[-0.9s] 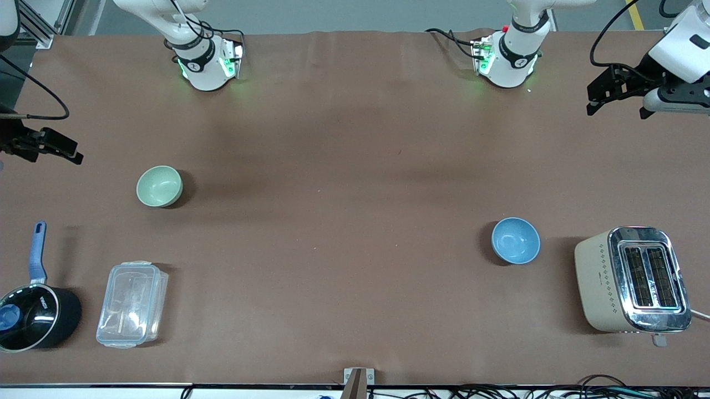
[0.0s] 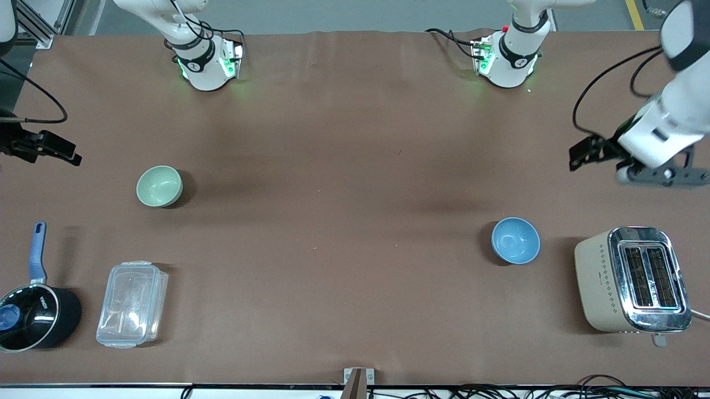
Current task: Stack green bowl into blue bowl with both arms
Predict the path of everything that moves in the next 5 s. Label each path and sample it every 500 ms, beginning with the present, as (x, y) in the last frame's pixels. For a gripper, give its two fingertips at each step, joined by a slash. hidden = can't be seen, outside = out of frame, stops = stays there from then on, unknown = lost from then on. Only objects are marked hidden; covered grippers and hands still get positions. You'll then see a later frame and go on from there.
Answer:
green bowl: (160, 186) (160, 186) (160, 186) (160, 186) (160, 186) (160, 186) (160, 188) (158, 191) (163, 195) (230, 202) (295, 202)
blue bowl: (516, 241) (516, 241) (516, 241) (512, 241) (493, 239) (432, 225) (369, 213) (340, 207) stops
robot's left gripper: (572, 168)/(615, 170) (533, 211)/(568, 214) (527, 235)/(555, 237) (523, 243)/(537, 244) (522, 247)/(524, 247) (454, 227)/(455, 226) (382, 205)/(383, 205) (355, 203)/(356, 203) (354, 216)/(371, 212) (441, 234)/(477, 224) (542, 210)/(586, 204)
robot's right gripper: (38, 159)/(78, 162) (53, 181)/(89, 183) (78, 192)/(109, 191) (112, 196)/(138, 195) (127, 189)/(149, 189) (141, 188)/(146, 188) (141, 189)/(146, 189) (140, 193)/(141, 193) (137, 196)/(138, 196) (204, 203)/(205, 203) (282, 197)/(283, 197)

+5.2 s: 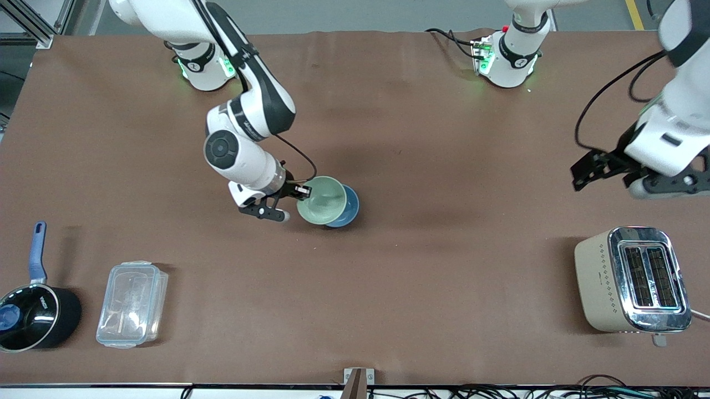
green bowl: (322, 201) (337, 200) stops
robot's left gripper: (574, 190)/(620, 186) (591, 150)/(640, 150) (588, 135)/(636, 137) (594, 128)/(642, 130) (595, 127)/(644, 129) (597, 127)/(646, 129) (599, 127)/(647, 129) stops
robot's right gripper: (299, 197)/(301, 197) (318, 197)/(320, 197) (317, 198)/(319, 199) (310, 201)/(317, 202) (261, 203)/(288, 210) (152, 201)/(184, 210) (59, 203)/(95, 208) outside/(32, 193) outside/(36, 193) outside/(43, 183) outside/(41, 170)

